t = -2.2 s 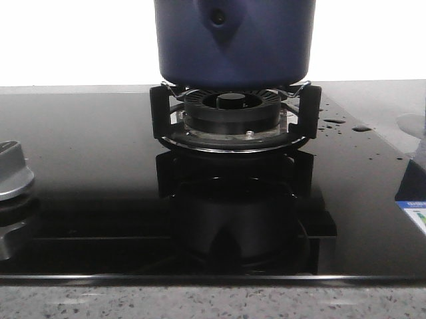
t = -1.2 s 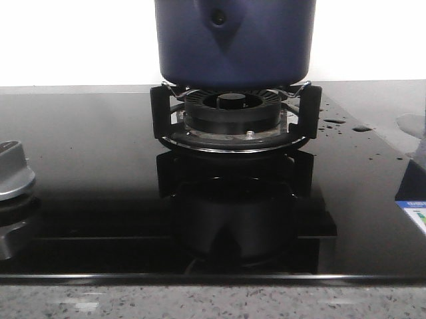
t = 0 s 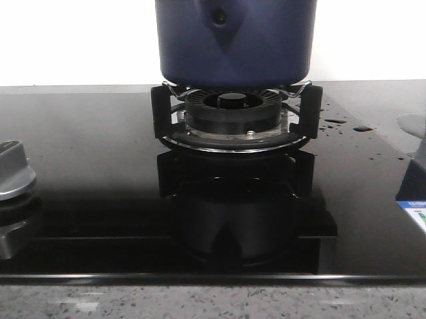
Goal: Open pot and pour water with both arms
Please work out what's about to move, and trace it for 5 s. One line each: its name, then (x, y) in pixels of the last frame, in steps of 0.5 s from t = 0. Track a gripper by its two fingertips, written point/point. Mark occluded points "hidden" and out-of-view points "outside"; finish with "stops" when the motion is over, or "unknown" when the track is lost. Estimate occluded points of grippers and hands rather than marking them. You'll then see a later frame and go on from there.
light blue cup: hidden hidden (420, 84) (420, 83) (420, 83) (416, 63) hidden hidden hidden hidden hidden
right gripper: outside outside (419, 46)/(425, 46) (409, 58)/(425, 57) (399, 69)/(425, 67) (399, 51)/(425, 49) outside outside outside outside outside

